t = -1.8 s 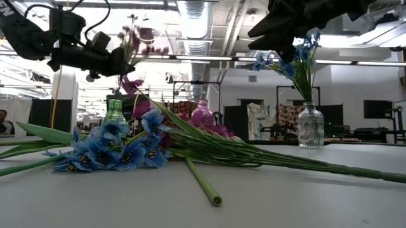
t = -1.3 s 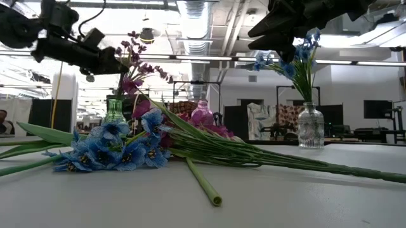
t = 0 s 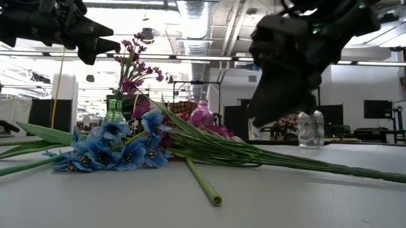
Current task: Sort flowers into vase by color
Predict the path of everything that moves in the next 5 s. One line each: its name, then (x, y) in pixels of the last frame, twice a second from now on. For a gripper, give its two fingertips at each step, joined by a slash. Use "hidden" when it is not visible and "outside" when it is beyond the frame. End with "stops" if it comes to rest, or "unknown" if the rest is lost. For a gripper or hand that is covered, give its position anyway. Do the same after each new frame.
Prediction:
purple flower bunch: (240, 144) (244, 144) (240, 149) (235, 134) (232, 112) (236, 51) (211, 4) (198, 3) stops
blue flower bunch: (98, 149) (98, 149) (93, 150) (89, 150) stops
red tulip: (188, 160) (188, 160) (189, 168) (190, 170) (190, 169) (188, 165) stops
red tulip: (56, 142) (55, 143) (49, 145) (44, 144) (46, 137) (43, 143) (44, 145) stops
robot's left gripper: (119, 45)/(113, 34) (119, 46)/(113, 35) (118, 50)/(112, 39) (118, 51)/(112, 40) (118, 51)/(112, 39) (118, 51)/(112, 39) (121, 32)/(114, 17) (139, 6)/outside outside outside outside
robot's right gripper: (247, 117)/(254, 126) (240, 157)/(250, 158) (248, 161)/(248, 161) (249, 157)/(249, 157) (255, 106)/(255, 106) (250, 46)/(250, 46) (221, 6)/(221, 6) outside outside stops

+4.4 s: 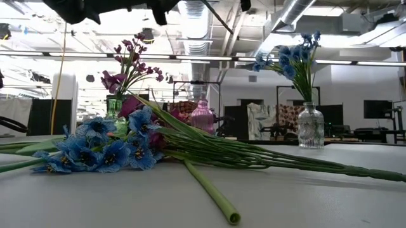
purple flower bunch: (202, 2) (201, 2) (196, 2) (145, 2) (121, 13) (109, 25) (114, 40) (115, 49) (114, 60) (114, 69) (113, 69)
robot's left gripper: outside outside outside outside (118, 26)/(119, 26) (112, 39)/(113, 39) (119, 54)/(120, 54) (121, 64)/(122, 64) (109, 62)/(116, 62) (96, 72)/(105, 72) (97, 83)/(103, 77)

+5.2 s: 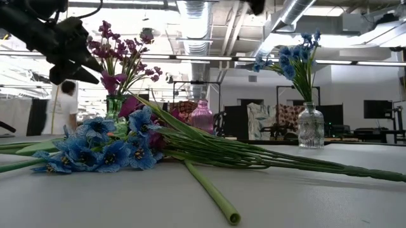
purple flower bunch: (227, 148) (227, 148) (227, 148) (227, 148) (227, 147) (231, 146) (229, 80) (227, 15) (213, 2) (195, 2) (177, 1)
robot's left gripper: (98, 82)/(102, 72) (99, 77)/(101, 65) (104, 67)/(105, 54) (123, 59)/(122, 45) (131, 63)/(128, 48) (134, 59)/(129, 42) (137, 22)/(129, 2) outside outside outside outside
robot's right gripper: outside outside/(242, 19) (255, 56)/(261, 77) (267, 123)/(271, 134) (274, 165)/(277, 167) (272, 168)/(272, 168) (254, 123)/(255, 123) (230, 18)/(230, 19) outside outside outside

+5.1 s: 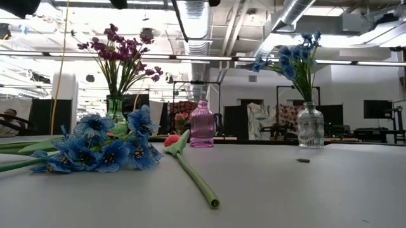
purple flower bunch: (174, 1) (173, 1) (171, 1) (160, 4) (134, 9) (123, 20) (124, 30) (126, 40) (125, 49) (124, 54) (125, 59)
robot's left gripper: outside outside outside outside (134, 6)/(134, 6) (132, 31)/(132, 31) (130, 35)/(130, 35) (135, 48)/(135, 48) (128, 52)/(129, 52) (127, 57)/(129, 58) (121, 67)/(128, 67)
robot's right gripper: outside outside outside outside outside outside outside/(182, 3) outside/(182, 5) stops

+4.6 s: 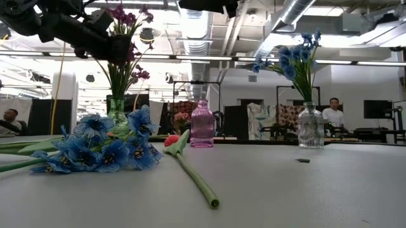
purple flower bunch: (124, 55) (125, 60) (126, 65) (127, 67) (128, 68) stops
red tulip: (44, 147) (44, 147) (44, 147) (44, 147) (44, 147) (44, 147) (44, 147) (44, 147) (44, 147) (45, 147) (56, 134)
robot's left gripper: (126, 59)/(129, 59) (121, 67)/(128, 68) (111, 69)/(118, 69) (108, 76)/(112, 75) (111, 76)/(110, 70) (106, 83)/(102, 77) (89, 97)/(83, 89) (72, 108)/(62, 96) (63, 136)/(53, 126) (56, 160)/(46, 152) (53, 138)/(51, 136)
robot's right gripper: outside/(183, 7) outside/(183, 7) outside/(183, 7) (179, 8)/(187, 22) (185, 18)/(193, 37) (202, 36)/(213, 55) (203, 32)/(213, 53) stops

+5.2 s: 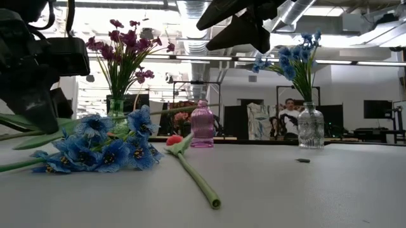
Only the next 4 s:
red tulip: (62, 126) (113, 84) (155, 46) (176, 24) (184, 16) (186, 13) (192, 12) (201, 10) (211, 8)
robot's left gripper: (54, 133)/(54, 133) (111, 89)/(111, 89) (159, 57)/(159, 57) (179, 19)/(179, 19) (179, 16)/(179, 15) (178, 15)/(178, 15) (179, 13)/(179, 11) (180, 11)/outside outside
robot's right gripper: (201, 29)/(210, 48) outside/(189, 8) outside outside/(185, 2) (190, 14)/(188, 9) (193, 18)/(191, 13) (194, 19)/(193, 18) (193, 17)/(193, 17) (206, 22)/(206, 22)

